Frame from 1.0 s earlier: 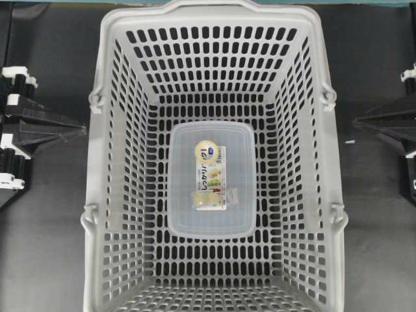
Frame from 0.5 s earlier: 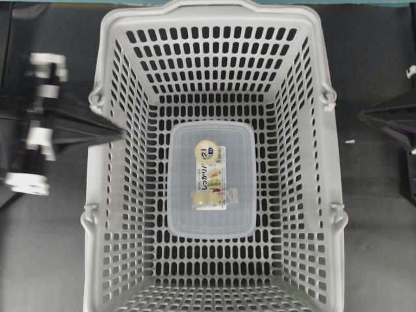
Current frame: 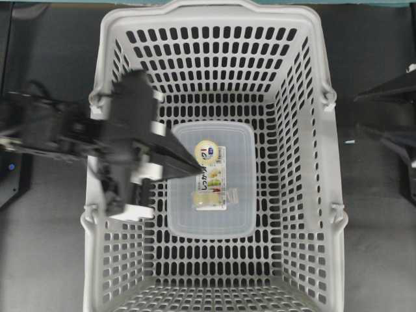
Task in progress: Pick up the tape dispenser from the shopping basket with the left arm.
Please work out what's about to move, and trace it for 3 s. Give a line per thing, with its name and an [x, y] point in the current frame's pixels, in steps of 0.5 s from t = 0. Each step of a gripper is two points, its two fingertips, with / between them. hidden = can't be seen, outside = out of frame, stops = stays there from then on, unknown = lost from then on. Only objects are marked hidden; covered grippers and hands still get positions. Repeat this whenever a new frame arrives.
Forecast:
clear tape dispenser with yellowish tape: [214, 198] [214, 198] [214, 198] [217, 196] [220, 177] [220, 173] [220, 173]
left gripper: [203, 168]/[203, 172] [207, 163]/[208, 222] [208, 182]/[208, 212] [210, 187]/[210, 206] [210, 165]/[209, 189] [211, 161]/[209, 185] [211, 162]/[209, 186]
right gripper: [355, 98]/[357, 127] [353, 98]/[357, 137] [352, 101]/[356, 139] [354, 102]/[357, 140] [358, 101]/[363, 140] stops

